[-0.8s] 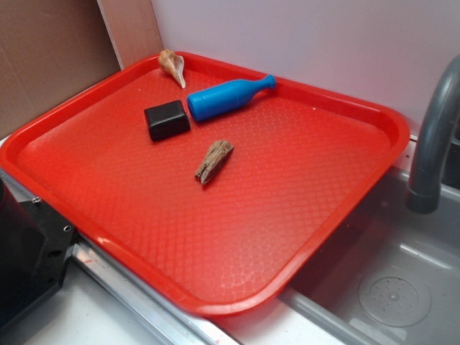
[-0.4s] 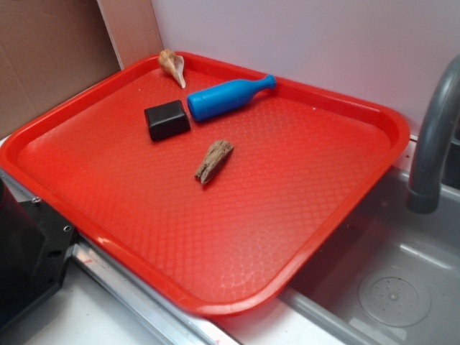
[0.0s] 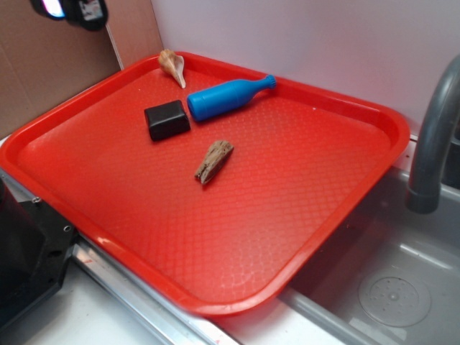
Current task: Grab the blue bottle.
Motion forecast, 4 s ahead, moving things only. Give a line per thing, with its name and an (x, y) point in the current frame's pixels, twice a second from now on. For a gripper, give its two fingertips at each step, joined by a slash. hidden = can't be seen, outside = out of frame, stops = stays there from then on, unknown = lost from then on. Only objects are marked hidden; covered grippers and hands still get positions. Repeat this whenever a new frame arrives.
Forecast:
black block: (167, 120) (167, 120) (167, 120) (167, 120) (167, 120) (167, 120) (164, 121) (159, 123) (153, 124)
robot's right gripper: (68, 20)/(98, 29) (121, 42)/(149, 52) (121, 43)/(149, 52) (150, 45)/(187, 57) (191, 72)/(214, 91) (219, 107)/(241, 125) (214, 114)/(232, 130) (169, 51)/(186, 67) outside

